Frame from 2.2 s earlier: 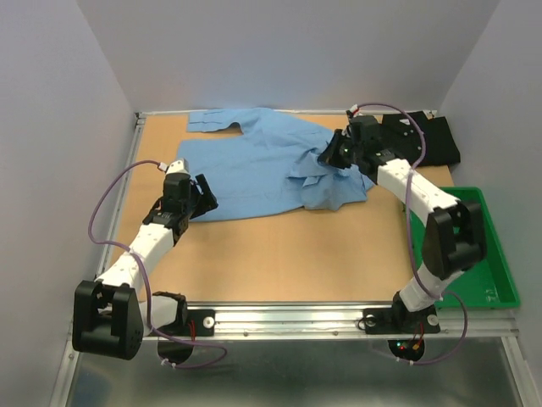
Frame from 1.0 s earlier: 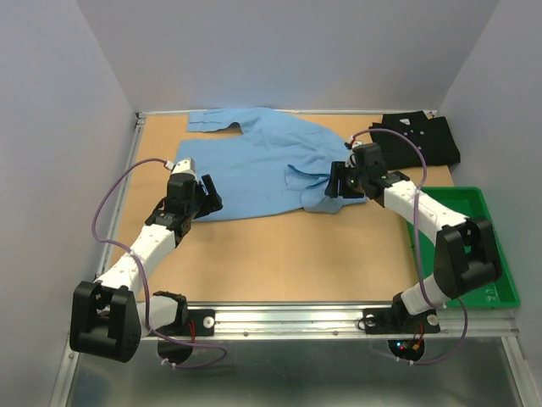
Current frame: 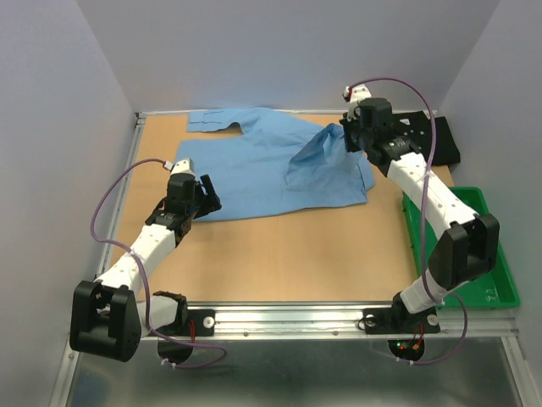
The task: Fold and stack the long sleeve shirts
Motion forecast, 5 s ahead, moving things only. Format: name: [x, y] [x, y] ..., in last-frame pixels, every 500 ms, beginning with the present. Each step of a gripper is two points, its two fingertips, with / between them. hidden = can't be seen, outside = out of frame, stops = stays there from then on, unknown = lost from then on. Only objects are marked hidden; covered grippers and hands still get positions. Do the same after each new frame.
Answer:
robot's left gripper: [197, 205]/[218, 199] [195, 206]/[215, 200] [193, 208]/[213, 201] [193, 209]/[214, 202] [192, 210]/[213, 203] [191, 210]/[211, 202] [192, 210]/[213, 202] [195, 210]/[216, 203] [202, 207]/[222, 201] [215, 200]/[235, 197] [222, 200]/[242, 199]
robot's right gripper: [350, 135]/[350, 135] [353, 126]/[353, 126] [358, 94]/[358, 94] [319, 143]/[319, 143] [292, 149]/[292, 149] [297, 141]/[297, 141] [345, 152]/[345, 152] [314, 199]/[314, 199] [274, 187]/[274, 187] [250, 172]/[250, 172] [250, 177]/[268, 180]

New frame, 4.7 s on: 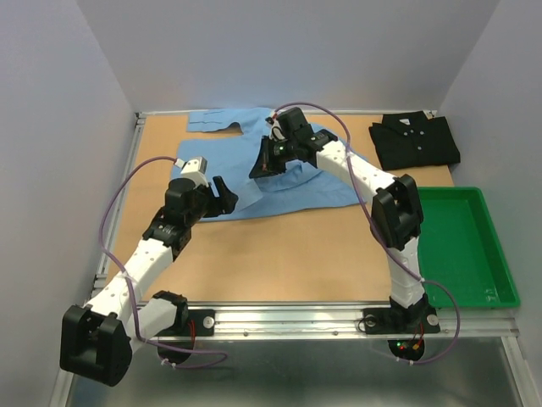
robot's left gripper: [217, 198]/[237, 196] [224, 205]/[244, 203] [239, 204]/[258, 202] [255, 187]/[255, 187] [275, 119]/[275, 119] [286, 137]/[286, 137] [285, 132]/[285, 132] [267, 136]/[267, 136] [253, 169]/[253, 169] [240, 192]/[240, 192] [239, 197]/[239, 197]
robot's right gripper: [250, 177]/[250, 177] [274, 162]/[294, 165] [314, 171]/[335, 173] [317, 176]/[339, 178] [326, 177]/[345, 181] [312, 185]/[318, 188] [301, 183]/[304, 186] [303, 167]/[306, 170] [310, 166]/[312, 169] [316, 170]/[319, 174] [319, 166]/[325, 171]

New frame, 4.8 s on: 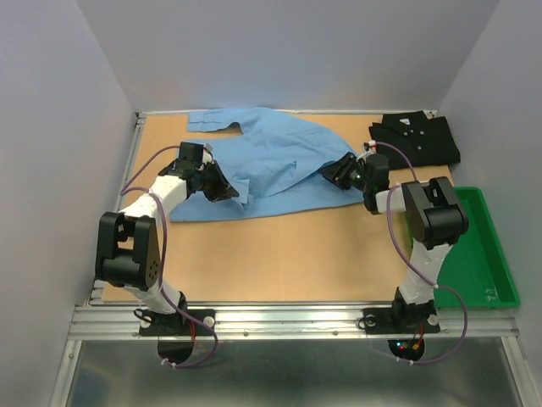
robot's left gripper: [238, 195]/[238, 195] [236, 194]/[236, 194] [200, 191]/[219, 182] [208, 158]/[230, 152] [246, 154]/[266, 154] [253, 160]/[270, 160] [256, 167]/[271, 166] [247, 173]/[264, 169] [195, 172]/[212, 162] [195, 188]/[211, 177] [203, 185]/[208, 182]
robot's right gripper: [318, 170]/[322, 174] [319, 167]/[325, 173] [322, 168]/[329, 174] [328, 174]/[338, 179] [328, 174]/[336, 181] [325, 179]/[333, 187] [325, 181]/[332, 188] [326, 177]/[330, 181] stops

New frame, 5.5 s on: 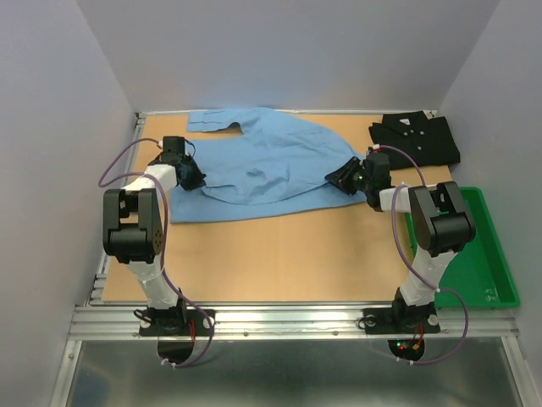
light blue long sleeve shirt: [265, 168] [265, 168] [265, 168] [265, 168] [265, 168] [265, 168] [265, 168] [270, 175] [283, 197] [288, 203] [288, 203]
robot's left gripper: [204, 183]/[204, 183] [197, 198]/[197, 198] [195, 211]/[195, 211] [189, 188]/[189, 188] [188, 194]/[189, 193] [171, 194]/[190, 179] [197, 195]/[216, 185] [195, 214]/[212, 202] [195, 244]/[210, 229] [191, 211]/[208, 197] [197, 215]/[214, 201]
robot's right gripper: [326, 177]/[329, 180] [329, 178]/[329, 178] [330, 178]/[330, 178] [330, 181]/[330, 181] [330, 185]/[333, 188] [335, 171]/[345, 178] [309, 170]/[317, 176] [317, 188]/[326, 195] [335, 221]/[346, 229] [352, 186]/[367, 191] [353, 209]/[366, 212]

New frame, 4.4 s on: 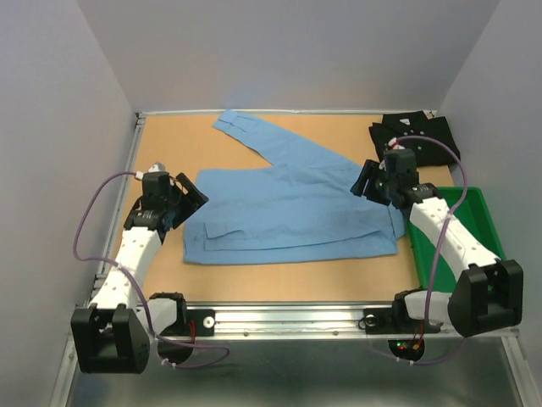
robot's left gripper: [189, 213]/[207, 198] [197, 208]/[214, 194] [188, 232]/[204, 217] [169, 219]/[187, 204] [176, 196]/[193, 187] [181, 192]/[197, 185] [185, 186]/[196, 182] [192, 182]/[192, 182] stops
robot's right gripper: [352, 190]/[367, 195] [354, 202]/[368, 206] [350, 215]/[363, 219] [346, 198]/[359, 201] [340, 187]/[352, 189] [340, 190]/[353, 192] [342, 190]/[354, 192] [343, 190]/[355, 192] [345, 153]/[352, 154] [342, 159]/[348, 159] [336, 161]/[345, 161]

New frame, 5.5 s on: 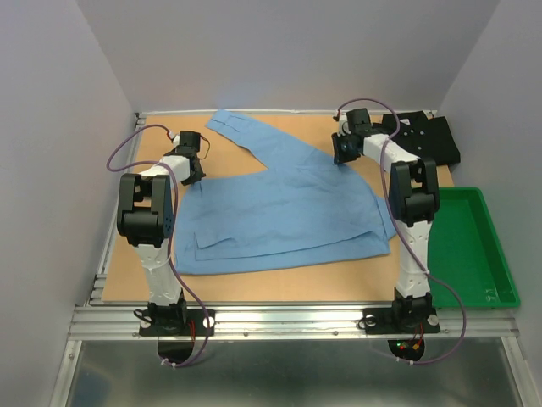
light blue long sleeve shirt: [280, 207] [280, 206] [279, 205] [280, 210] [282, 220] [284, 223] stops
robot's left gripper: [193, 182]/[193, 182] [189, 185]/[189, 185] [182, 185]/[182, 185] [177, 199]/[177, 199] [182, 222]/[182, 222] [170, 230]/[188, 212] [178, 208]/[194, 195] [202, 226]/[216, 218] [207, 243]/[220, 235] [205, 242]/[218, 236] [186, 224]/[210, 212]
robot's right gripper: [335, 163]/[338, 162] [341, 155]/[341, 155] [339, 148]/[339, 148] [342, 158]/[342, 158] [346, 178]/[346, 178] [344, 183]/[352, 184] [332, 172]/[342, 172] [292, 183]/[300, 182] [282, 202]/[290, 198] [294, 208]/[302, 205] [302, 155]/[327, 148]

